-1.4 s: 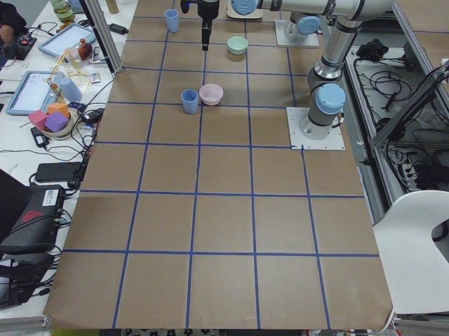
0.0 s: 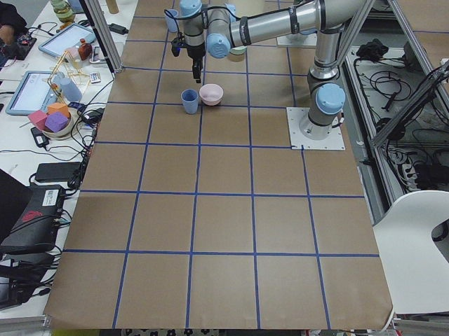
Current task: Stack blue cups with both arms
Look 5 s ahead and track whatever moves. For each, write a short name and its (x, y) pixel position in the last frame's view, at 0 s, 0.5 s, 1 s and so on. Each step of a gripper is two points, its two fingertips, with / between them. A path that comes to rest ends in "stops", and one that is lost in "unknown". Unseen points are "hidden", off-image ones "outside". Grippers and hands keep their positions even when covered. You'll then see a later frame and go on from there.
blue cup: (190, 102) (188, 101) (187, 100) (183, 87) (180, 73) (177, 60) (176, 60) (175, 62) stops
right gripper: (199, 83)/(196, 78) (193, 89)/(192, 84) (188, 94)/(187, 90) (183, 83)/(183, 80) (180, 69)/(180, 66) (177, 56)/(177, 53) (181, 51)/(180, 47) (185, 47)/(183, 42) (189, 42)/(187, 37) (201, 43)/(199, 37) (207, 46)/(206, 39)

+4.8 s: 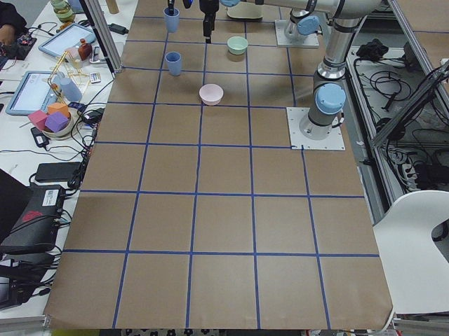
blue cup: (172, 20) (177, 30) (177, 37) (175, 43) (172, 48) (172, 51) (172, 53) stops
left gripper: (171, 15)/(171, 13) (177, 25)/(177, 23) (177, 33)/(177, 30) (175, 38)/(175, 35) (172, 43)/(172, 40) (172, 36)/(172, 32) (172, 24)/(171, 20) (172, 13)/(171, 8) outside outside outside

